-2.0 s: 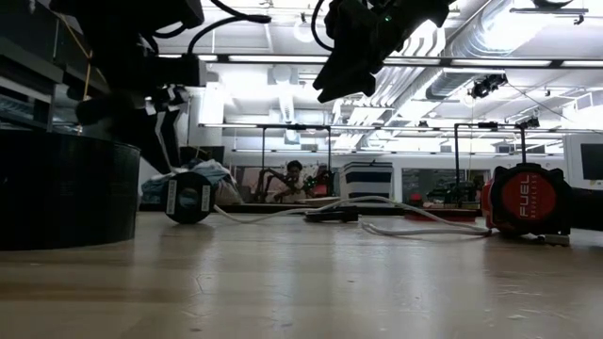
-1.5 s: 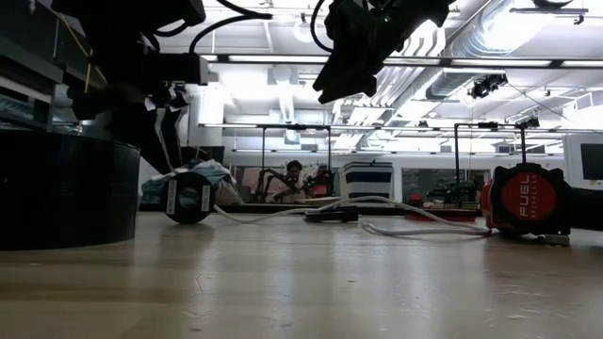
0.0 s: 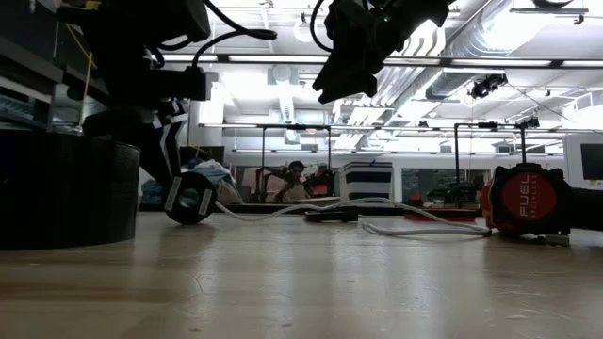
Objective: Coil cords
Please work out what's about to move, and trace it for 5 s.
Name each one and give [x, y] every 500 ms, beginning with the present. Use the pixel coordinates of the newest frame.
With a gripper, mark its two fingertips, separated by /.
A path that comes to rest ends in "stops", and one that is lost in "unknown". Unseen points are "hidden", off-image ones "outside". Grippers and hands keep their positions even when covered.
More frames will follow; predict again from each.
black ring-shaped spool: [189, 198] [188, 198] [189, 198] [189, 198] [189, 198] [188, 198] [189, 195] [195, 160] [197, 57] hidden hidden
white cord: [377, 215] [377, 215] [377, 215] [377, 215] [377, 215] [377, 215] [377, 215] [376, 209] [358, 185] [332, 155] [273, 141]
robot's left gripper: [180, 167]/[173, 175] [180, 166]/[176, 174] [180, 166]/[179, 174] [178, 174]/[176, 183] [177, 175]/[175, 184] [178, 178]/[177, 184] [177, 182]/[177, 183] [187, 163]/[187, 163] [191, 5]/[191, 5] outside outside
robot's right gripper: [317, 91]/[322, 102] [317, 91]/[322, 102] [317, 91]/[322, 102] [317, 91]/[322, 102] [317, 91]/[322, 102] [316, 90]/[321, 101] [314, 88]/[319, 99] [317, 77]/[321, 89] [365, 28]/[364, 44] outside outside

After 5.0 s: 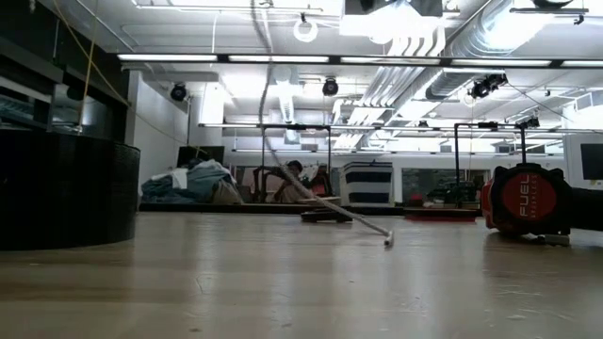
white cord: [273, 141] [301, 133] [300, 134] [307, 135] [309, 137] [309, 137] [304, 138] [288, 144] [314, 131] [285, 137] [276, 123]

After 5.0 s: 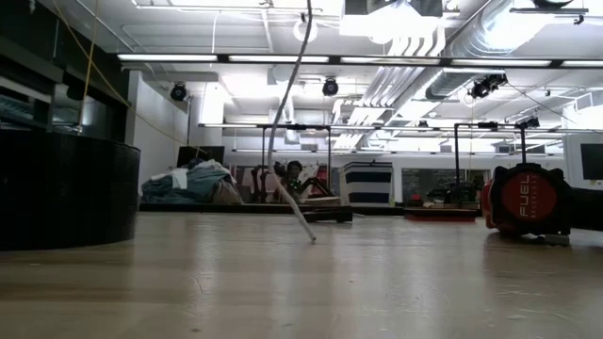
white cord: [276, 123] [263, 121] [249, 118] [235, 116] [221, 119] [207, 121] [200, 121] [204, 120] [204, 120] [199, 117] [194, 115]

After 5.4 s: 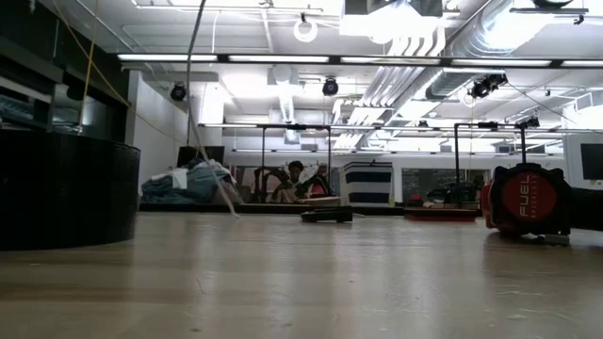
white cord: [190, 113] [188, 114] [202, 113] [192, 114] [196, 115] [192, 117] [200, 115] [177, 123] [169, 128] [172, 127] [176, 126]

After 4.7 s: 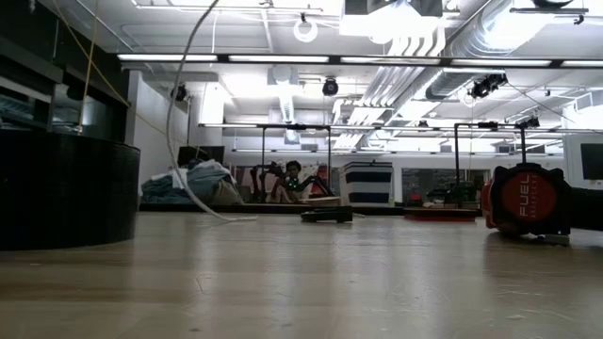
white cord: [169, 126] [181, 125] [177, 121] [177, 121] [175, 121] [175, 121] [175, 121] [180, 123] [184, 126] [189, 128] [194, 127]

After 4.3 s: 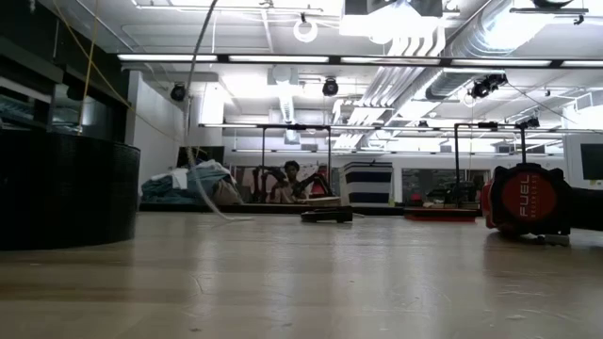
white cord: [187, 128] [192, 127] [197, 126] [199, 127] [187, 134] [184, 137] [215, 127] [264, 134] [268, 148] [290, 155] [267, 144]

